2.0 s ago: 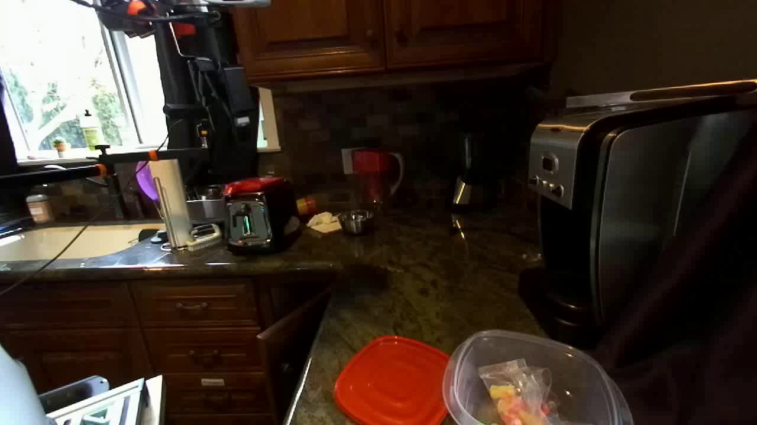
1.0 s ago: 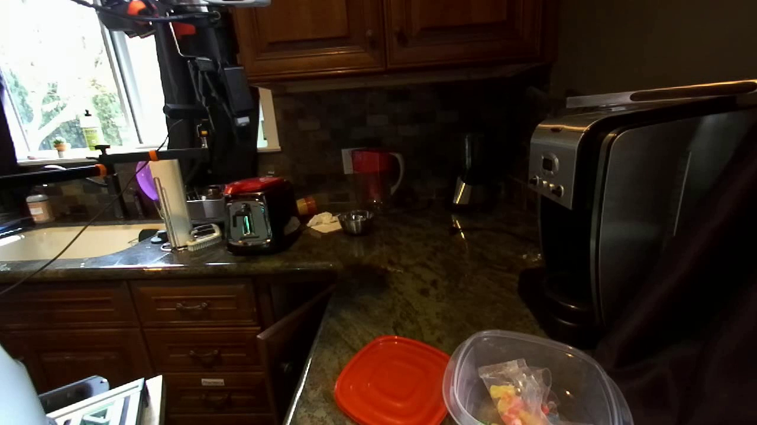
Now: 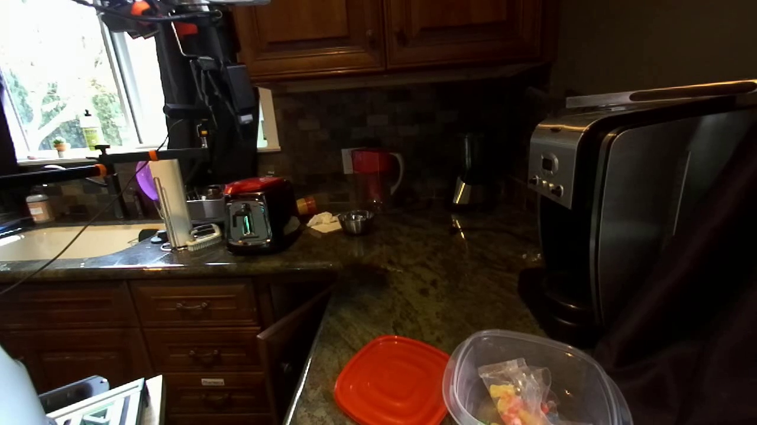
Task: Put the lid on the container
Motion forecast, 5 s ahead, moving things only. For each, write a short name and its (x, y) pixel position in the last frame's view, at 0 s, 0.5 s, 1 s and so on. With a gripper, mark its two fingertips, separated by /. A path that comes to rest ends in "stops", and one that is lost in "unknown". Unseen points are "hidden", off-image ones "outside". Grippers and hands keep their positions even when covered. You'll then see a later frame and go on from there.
gripper: (247, 140)/(225, 131) (261, 134)/(236, 131) (261, 134)/(235, 131) (252, 145)/(224, 141) (254, 140)/(226, 136) (227, 152)/(197, 146) (224, 151)/(192, 146) (222, 156)/(188, 157) (221, 178)/(187, 178) (243, 177)/(211, 179) (246, 171)/(215, 174)

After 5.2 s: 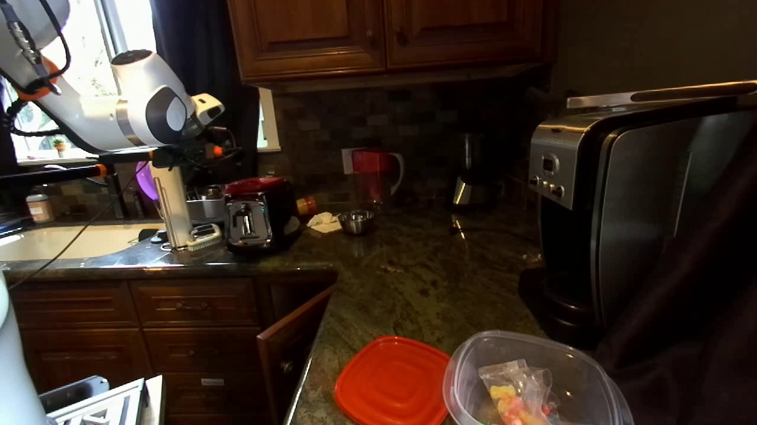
red oval pitcher lid: (252, 185) (252, 185) (252, 185) (252, 185) (252, 185) (261, 178) (270, 170) (280, 163) (308, 162) (337, 162) (373, 190)
gripper: (239, 169)/(208, 172) (236, 176)/(205, 179) (244, 181)/(217, 184) (245, 181)/(217, 184) (244, 185)/(220, 188) (242, 190)/(226, 193) (243, 189)/(231, 191) (262, 171)/(251, 172) (267, 173)/(257, 175) (308, 174)/(300, 175) (317, 192)/(312, 192)

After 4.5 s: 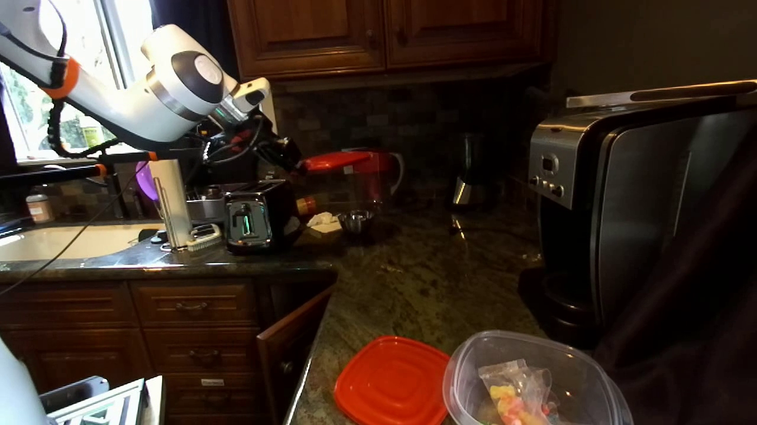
red oval pitcher lid: (335, 161) (371, 188) (407, 216) (442, 242) (456, 257) (517, 341) (535, 360) (548, 359) (551, 370) (548, 392) (543, 403)
gripper: (305, 173)/(297, 174) (317, 194)/(312, 194) (333, 197)/(330, 197) (361, 240)/(363, 238) (367, 243)/(372, 240) (398, 291)/(412, 281) (411, 299)/(427, 288) (437, 299)/(453, 288) (435, 312)/(451, 304) (446, 343)/(468, 333) (415, 296)/(448, 283)

